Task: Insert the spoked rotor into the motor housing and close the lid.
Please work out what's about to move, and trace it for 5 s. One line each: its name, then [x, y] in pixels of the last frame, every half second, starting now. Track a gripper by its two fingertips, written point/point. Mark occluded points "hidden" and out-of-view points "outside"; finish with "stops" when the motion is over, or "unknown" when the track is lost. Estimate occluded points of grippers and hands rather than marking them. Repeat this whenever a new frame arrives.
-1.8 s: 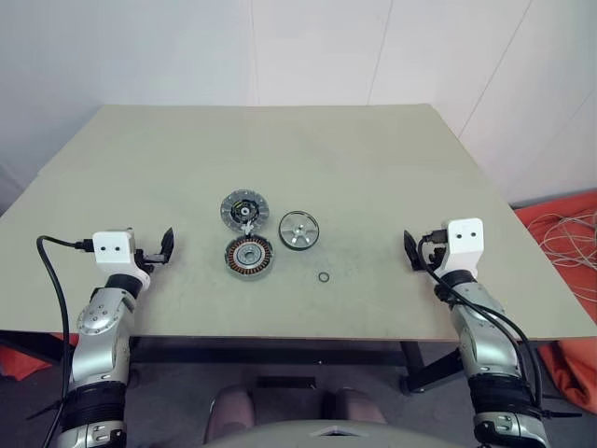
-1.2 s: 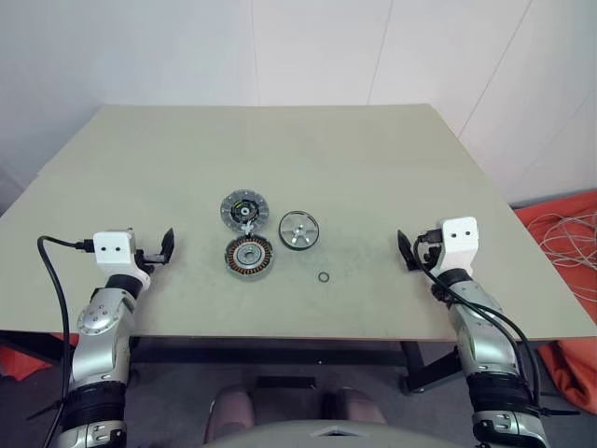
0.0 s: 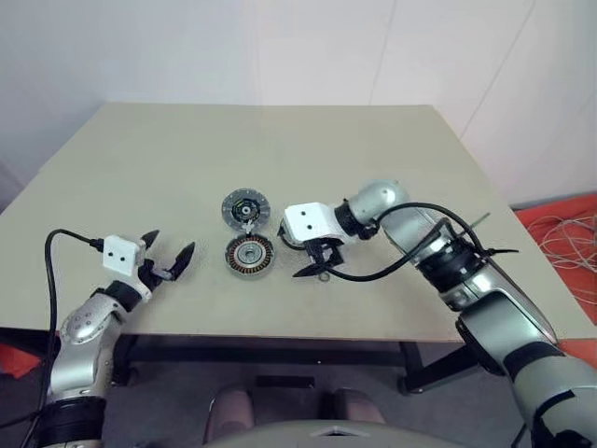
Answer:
motor housing with copper coils: [249, 256] [248, 256] [247, 256] [252, 259] [264, 262] [275, 263] stops
round gray motor lid: [245, 210] [244, 210] [243, 210] [252, 212] [265, 214] [273, 217] stops
small dark ring washer: [324, 276] [323, 276] [322, 276] [322, 276] hidden hidden hidden [325, 275] [325, 276] [326, 277] [305, 265]
left gripper: [160, 230]/[195, 242] [168, 238]/[200, 254] [176, 245]/[205, 267] [178, 240]/[208, 261] [182, 238]/[211, 259] [186, 234]/[215, 256] [193, 234]/[220, 255] [196, 234]/[223, 255] [196, 236]/[224, 256] [196, 236]/[224, 257] [201, 240]/[228, 262]
right gripper: [292, 276]/[277, 236] [292, 274]/[271, 239] [291, 272]/[266, 243] [282, 263]/[271, 253] [291, 264]/[282, 256] [301, 265]/[292, 258] [298, 261]/[292, 232] [305, 273]/[312, 240] [313, 285]/[326, 256] [319, 282]/[324, 269] [300, 268]/[302, 260]

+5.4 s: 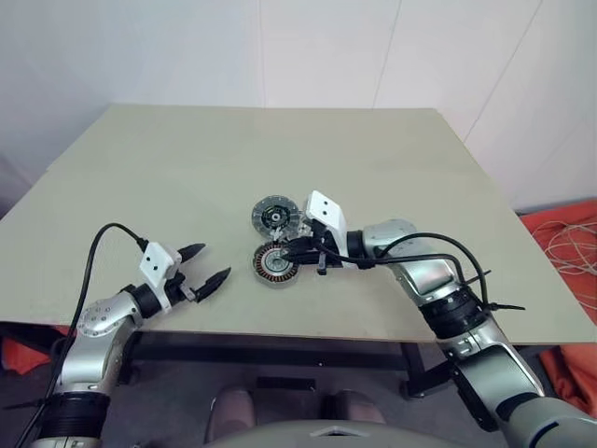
left gripper: [206, 245]/[231, 268] [218, 253]/[241, 280] [223, 257]/[245, 285] [223, 255]/[245, 283] [224, 253]/[246, 281] [224, 252]/[246, 281] [225, 253]/[247, 281] stops
right gripper: [280, 256]/[282, 247] [271, 261]/[273, 252] [270, 262]/[271, 256] [271, 262]/[274, 256] [271, 262]/[274, 256] [269, 267]/[274, 250] [264, 267]/[274, 236] [264, 257]/[268, 244] [271, 256]/[273, 250] [275, 255]/[277, 249] [279, 249]/[281, 244]

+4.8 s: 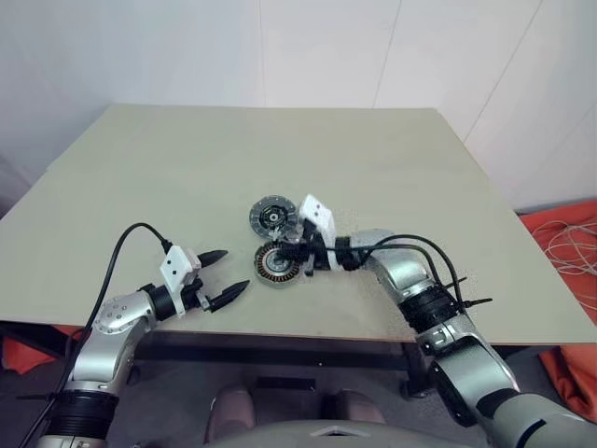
spoked metal rotor: [303, 230] [303, 230] [302, 230] [300, 230] [297, 230] [294, 231] [292, 231] [293, 225] [340, 229] [349, 242] [308, 239]
right gripper: [276, 254]/[278, 248] [284, 243]/[286, 238] [321, 235]/[327, 229] [316, 230]/[328, 229] [305, 228]/[319, 232] [295, 225]/[311, 234] [289, 226]/[305, 233] [296, 231]/[304, 237] [344, 236]/[351, 242] [356, 250]/[363, 257] [315, 245]/[322, 253]

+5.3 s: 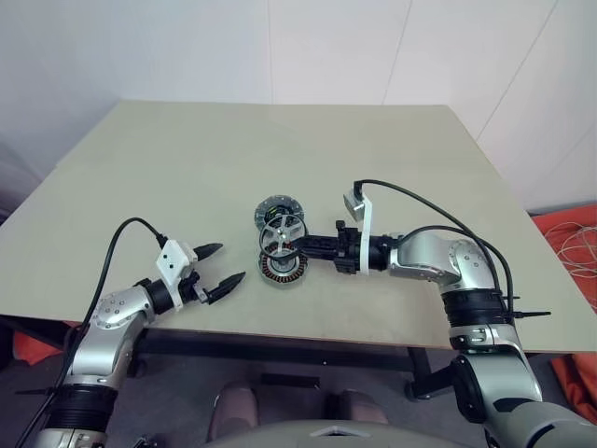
round gray motor lid: [279, 217] [279, 217] [279, 217] [279, 217] [277, 216] [274, 216] [273, 217] [271, 217] [268, 217] stops
spoked metal rotor: [284, 238] [279, 244] [278, 251] [280, 255] [284, 256] [287, 258] [287, 259] [285, 259] [282, 259] stops
left gripper: [223, 245]/[246, 272] [222, 244]/[245, 271] [221, 243]/[243, 270] [221, 242]/[243, 269] [222, 240]/[244, 267] [226, 238]/[248, 265] stops
right gripper: [290, 243]/[298, 250] [286, 248]/[294, 255] [284, 254]/[293, 262] [285, 257]/[294, 265] [290, 248]/[304, 264] [303, 236]/[320, 239] [297, 233]/[308, 223] [278, 252]/[281, 248] [293, 227]/[295, 223] [311, 245]/[302, 239] [319, 257]/[298, 248]

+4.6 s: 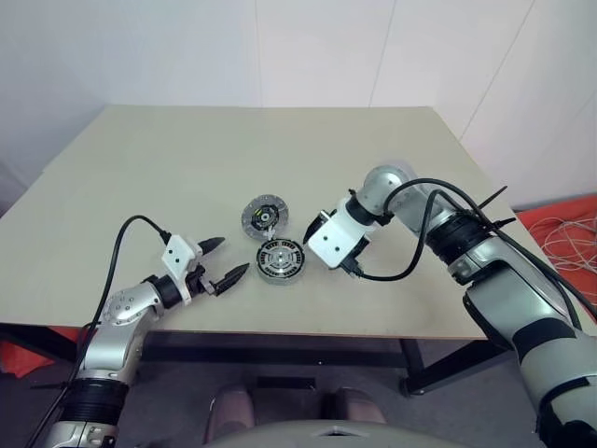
motor housing with copper coils: [281, 261] [279, 261] [278, 261] [276, 253] [283, 241] [282, 247] [277, 254] [274, 256] [272, 254] [278, 248] [289, 246]
round gray motor lid: [265, 217] [263, 217] [262, 217] [282, 208] [299, 209] [307, 211] [295, 210] [290, 209] [289, 209] [304, 211] [325, 219]
spoked metal rotor: [281, 258] [279, 258] [278, 258] [276, 249] [284, 238] [283, 243] [277, 250] [274, 252] [272, 251] [278, 245] [289, 243]
left gripper: [226, 238]/[250, 263] [225, 235]/[250, 260] [224, 234]/[250, 259] [225, 231]/[251, 256] [227, 227]/[253, 251] stops
right gripper: [314, 251]/[303, 245] [321, 258]/[296, 248] [308, 259]/[296, 252] [301, 255]/[291, 248] [307, 250]/[298, 240] [303, 258]/[295, 248] [298, 262]/[280, 235] [312, 255]/[281, 238] [314, 251]/[284, 242] [306, 252]/[294, 247] [312, 251]/[303, 244]

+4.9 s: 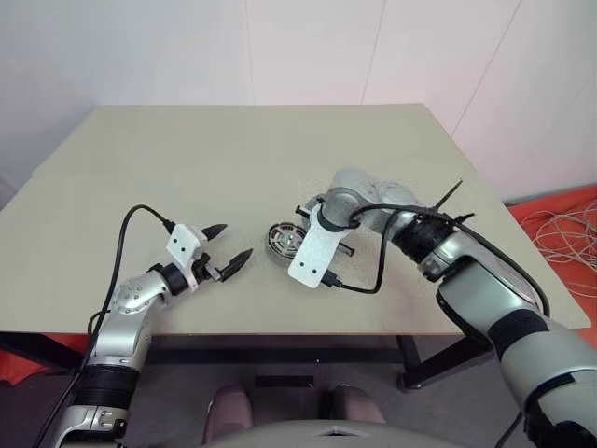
motor housing with copper coils: [288, 245] [291, 249] [287, 252] [283, 255] stops
round gray motor lid: [324, 215] [332, 234] [330, 238] [325, 239] [330, 241] [329, 240] [316, 234] [298, 237] [285, 248] stops
spoked metal rotor: [289, 242] [291, 246] [287, 249] [283, 253] [286, 254] [286, 254] [285, 254] [285, 255] [285, 255] hidden hidden
left gripper: [228, 224]/[254, 248] [230, 222]/[255, 247] [231, 222]/[257, 246] [233, 223]/[258, 246] [232, 224]/[257, 247] [218, 239]/[243, 262] [221, 237]/[245, 261] [224, 235]/[249, 260] stops
right gripper: [313, 249]/[304, 243] [309, 260]/[300, 250] [292, 257]/[283, 239] [273, 250]/[262, 222] [279, 140]/[287, 94] [372, 217]/[381, 204] [334, 227]/[339, 220] [300, 241]/[302, 237] [285, 248]/[286, 243] [287, 239]/[290, 232] [282, 254]/[290, 232]

